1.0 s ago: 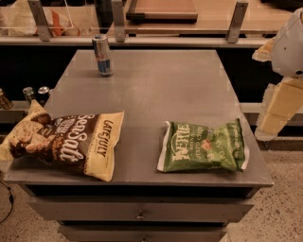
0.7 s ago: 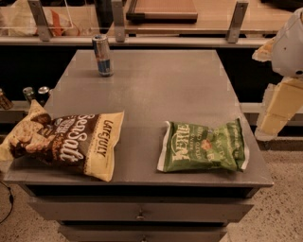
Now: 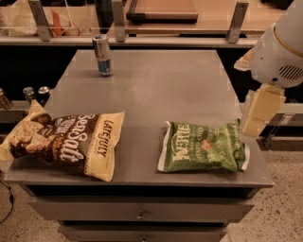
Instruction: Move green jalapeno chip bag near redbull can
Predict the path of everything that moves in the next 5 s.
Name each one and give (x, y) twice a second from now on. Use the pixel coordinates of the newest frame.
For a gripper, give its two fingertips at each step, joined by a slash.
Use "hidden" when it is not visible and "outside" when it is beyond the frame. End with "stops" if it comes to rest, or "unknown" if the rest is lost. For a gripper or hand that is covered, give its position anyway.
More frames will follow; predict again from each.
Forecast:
green jalapeno chip bag: (203, 147) (202, 146) (202, 145) (201, 143) (202, 140) (202, 136) (210, 123) (213, 111) (211, 104) (198, 89) (185, 72)
robot gripper with yellow fingers: (246, 138)/(236, 66) (234, 147)/(226, 84) (223, 156)/(216, 101) (214, 160)/(210, 114) (213, 154)/(209, 121) (211, 148)/(209, 127) (218, 134)/(216, 117) (220, 122)/(219, 105) (217, 116)/(216, 99) (204, 99)/(204, 85) (189, 83)/(191, 71)

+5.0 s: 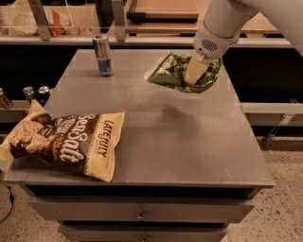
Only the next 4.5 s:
green jalapeno chip bag: (185, 72) (176, 71) (168, 70) (159, 69) (151, 66) (144, 64) (139, 62) (137, 62) (142, 74) (144, 75)
robot gripper with yellow fingers: (189, 83)/(191, 71) (181, 81)/(184, 70) (172, 79)/(176, 69) (164, 77)/(168, 67) (156, 75)/(161, 65) (148, 72)/(154, 64) (143, 71)/(150, 62) (142, 71)/(148, 62) (139, 76)/(152, 62) (133, 78)/(157, 56)

